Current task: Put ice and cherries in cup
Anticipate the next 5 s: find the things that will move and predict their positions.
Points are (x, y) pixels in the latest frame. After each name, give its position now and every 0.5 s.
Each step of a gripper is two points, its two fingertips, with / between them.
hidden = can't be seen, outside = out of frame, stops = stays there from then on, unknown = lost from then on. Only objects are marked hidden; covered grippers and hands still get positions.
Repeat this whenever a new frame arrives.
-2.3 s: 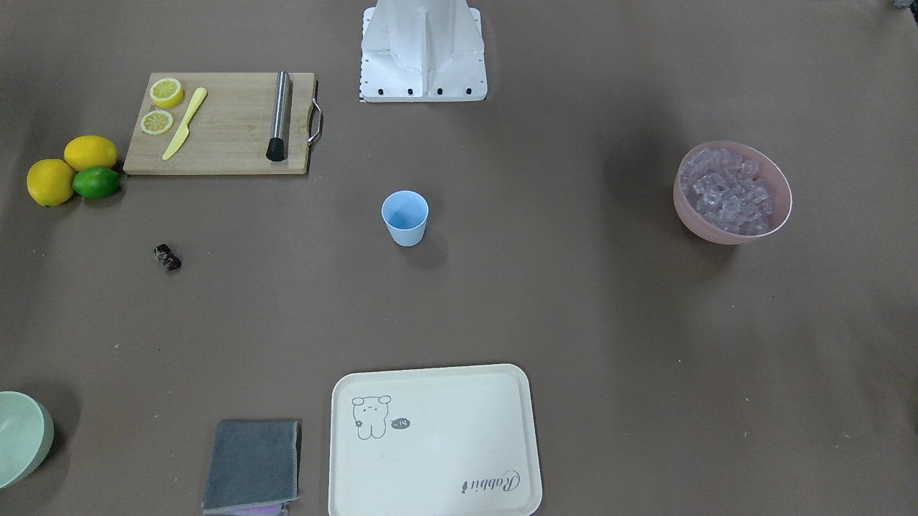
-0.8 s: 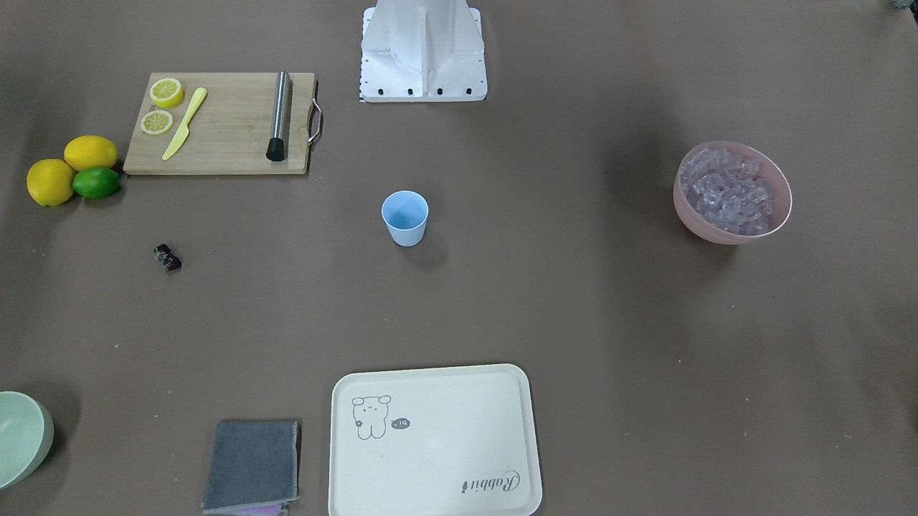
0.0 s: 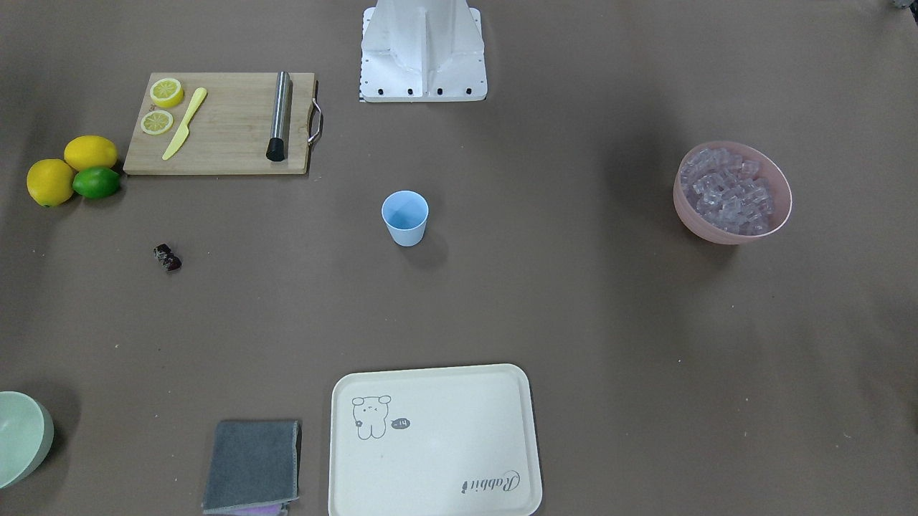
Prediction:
robot's left gripper: outside outside outside outside outside outside outside outside outside/(881, 172) (911, 197)/(843, 177) (853, 203)/(792, 182)

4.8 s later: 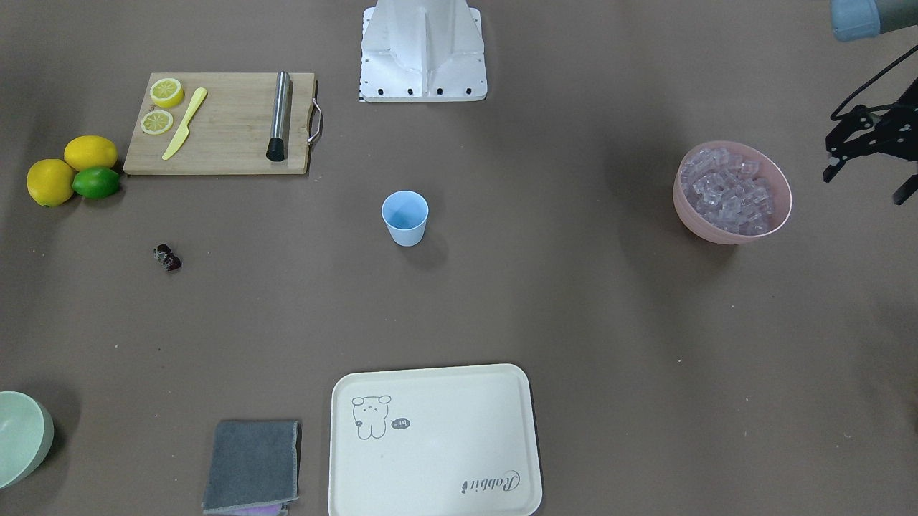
robot's left gripper: (885, 202)/(821, 181) (804, 204)/(749, 183) (777, 208)/(724, 188) (768, 212)/(717, 193) (755, 212)/(705, 194) (750, 213)/(700, 197) (747, 216)/(699, 200) (745, 218)/(697, 201) (743, 218)/(698, 202) (728, 215)/(708, 208) (720, 209)/(719, 209)

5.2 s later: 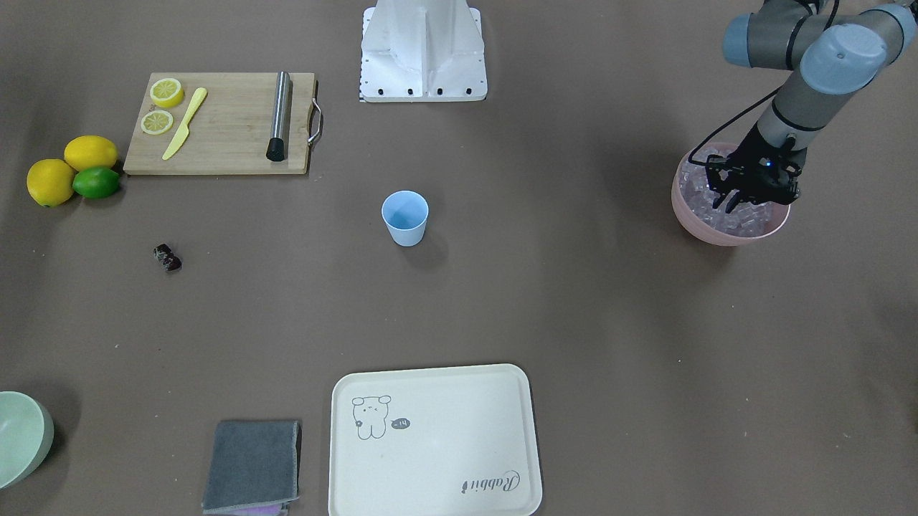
clear ice cube: (721, 202) (721, 202) (721, 202) (721, 203) (720, 203) (721, 202) (721, 200) (723, 196) (726, 188) (633, 188) (526, 177)
robot's left gripper: (723, 209)/(719, 208) (747, 212)/(703, 197) (749, 212)/(702, 197) (744, 212)/(697, 196) (735, 211)/(699, 199) (722, 209)/(708, 204) (723, 208)/(709, 203) (751, 195)/(736, 191) (752, 188)/(736, 182) (649, 206)/(633, 199) (491, 183)/(477, 176)

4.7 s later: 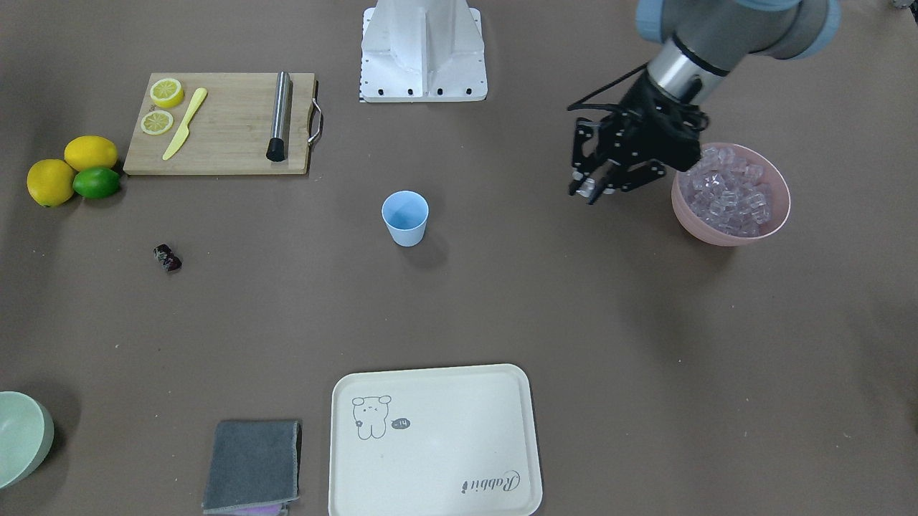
clear ice cube: (585, 189) (490, 170) (454, 187) (423, 209) (406, 223) stops
robot's left gripper: (585, 200)/(570, 193) (457, 176)/(443, 169) (418, 197)/(404, 191) (416, 210)/(403, 204) (425, 210)/(389, 192) (468, 187)/(414, 168) (590, 168)/(532, 151) (637, 166)/(581, 147) (674, 161)/(621, 140) (785, 160)/(727, 149) (834, 152)/(781, 154)

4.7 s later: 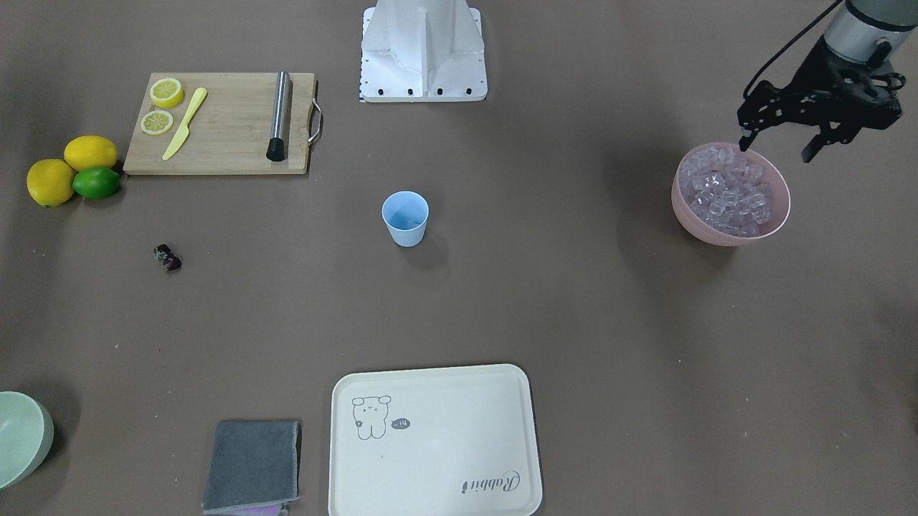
robot's left gripper: (814, 157)/(756, 149) (836, 153)/(787, 160) (813, 159)/(768, 166) (767, 162)/(720, 155) (749, 165)/(704, 158) (761, 167)/(720, 173) (738, 167)/(700, 178) (735, 162)/(696, 173) (730, 161)/(692, 172) stops

